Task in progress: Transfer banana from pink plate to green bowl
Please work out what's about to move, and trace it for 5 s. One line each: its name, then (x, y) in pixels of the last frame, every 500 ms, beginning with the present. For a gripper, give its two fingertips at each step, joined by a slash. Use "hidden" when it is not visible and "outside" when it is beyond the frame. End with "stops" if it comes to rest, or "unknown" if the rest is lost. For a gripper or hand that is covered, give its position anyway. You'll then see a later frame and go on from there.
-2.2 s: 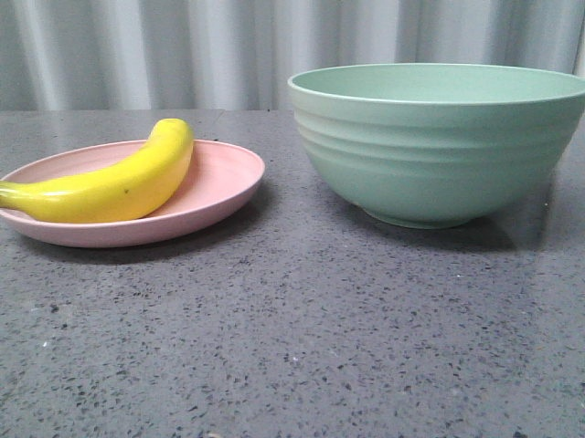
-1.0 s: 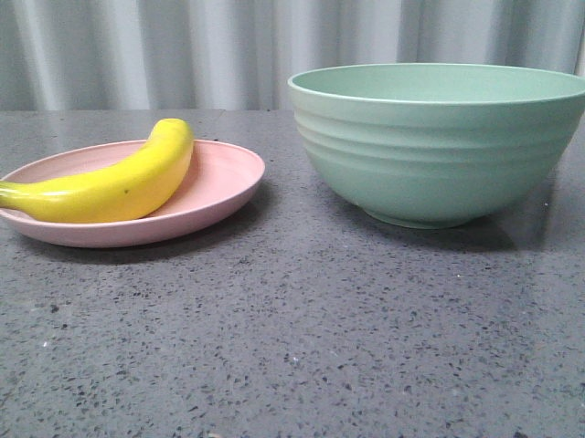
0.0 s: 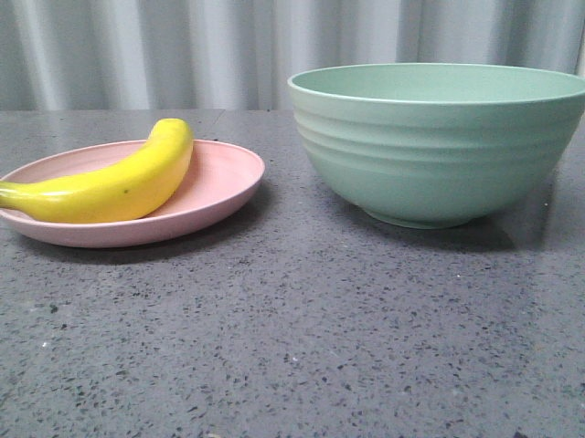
yellow banana: (115, 183) (115, 183) (115, 183) (115, 183) (115, 183) (115, 183) (115, 183) (115, 183) (116, 182) (119, 155) (156, 118)
left gripper: outside outside outside outside outside outside (102, 125)/(35, 118) (156, 193)/(90, 175) (155, 207)/(102, 185) (157, 176)/(113, 154) (203, 136)/(158, 115)

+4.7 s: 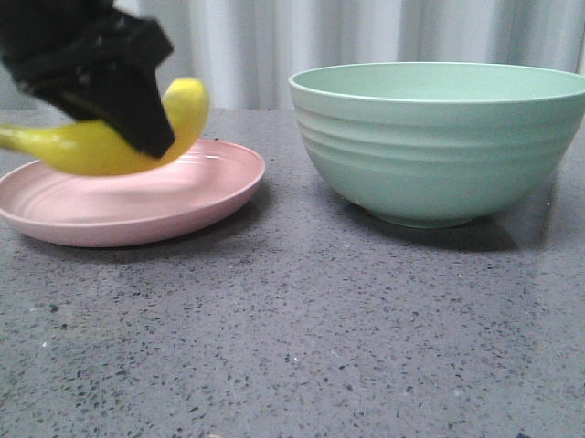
yellow banana: (121, 138) (179, 105) (237, 73) (279, 47) (313, 24) (346, 2) (426, 79) (430, 102) stops
left gripper: (162, 156)/(117, 135) (230, 123)/(184, 102) (297, 90)/(251, 68) outside outside outside outside outside outside outside outside
right gripper: outside outside (388, 64)/(343, 38) outside outside outside (478, 29)/(415, 23) (476, 33)/(411, 8) outside outside outside

